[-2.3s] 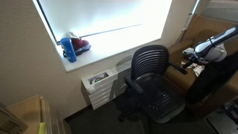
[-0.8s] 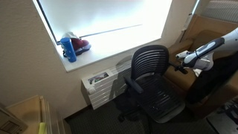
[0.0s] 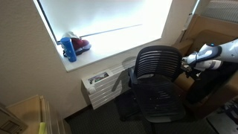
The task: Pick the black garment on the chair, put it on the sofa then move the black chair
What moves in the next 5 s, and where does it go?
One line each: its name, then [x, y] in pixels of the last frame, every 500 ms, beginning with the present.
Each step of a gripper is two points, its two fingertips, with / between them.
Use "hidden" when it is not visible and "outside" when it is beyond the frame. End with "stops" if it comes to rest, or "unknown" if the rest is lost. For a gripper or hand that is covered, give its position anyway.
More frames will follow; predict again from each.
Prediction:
black office chair: [157, 87] [160, 90] [163, 93] [165, 95] stops
gripper: [188, 77]/[193, 75] [195, 77]/[200, 75] [197, 77]/[201, 74] [194, 81]/[200, 78] [189, 78]/[195, 76] [183, 71]/[190, 69] [193, 66]/[201, 63] [200, 61]/[208, 58] [201, 68]/[205, 62] [203, 71]/[204, 64] [202, 78]/[200, 70]

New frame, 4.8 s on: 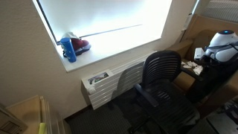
gripper: [202, 73]/[203, 66] [197, 86]/[192, 78] [184, 90]/[177, 82] [185, 90]/[177, 81] [173, 98]/[163, 90] [166, 97]/[156, 88] [162, 98]/[153, 88] [161, 97]/[153, 88] [162, 99]/[158, 90] [156, 97]/[154, 88] [154, 95]/[151, 87]

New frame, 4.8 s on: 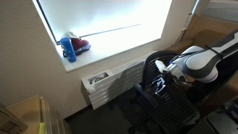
black office chair: [165, 95] [165, 95] [165, 95] [165, 95] [165, 95] [165, 95] [165, 95] [165, 94] [163, 94] [159, 93] [154, 91]
gripper: [153, 95]/[151, 86] [153, 92]/[153, 85] [154, 96]/[155, 88] [148, 96]/[151, 91] [148, 99]/[152, 94] [148, 100]/[151, 94] [147, 102]/[151, 96] [147, 105]/[150, 100] [146, 106]/[149, 100] [142, 105]/[144, 100] [138, 104]/[140, 98]

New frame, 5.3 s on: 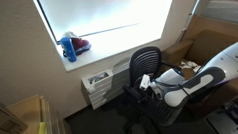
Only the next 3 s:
black office chair: [152, 89] [150, 87] [149, 85] stops
gripper: [138, 102]/[140, 96] [138, 97]/[140, 91] [138, 94]/[141, 86] [138, 94]/[141, 86] [138, 91]/[141, 83] [147, 79]/[150, 72] [165, 68]/[170, 62]

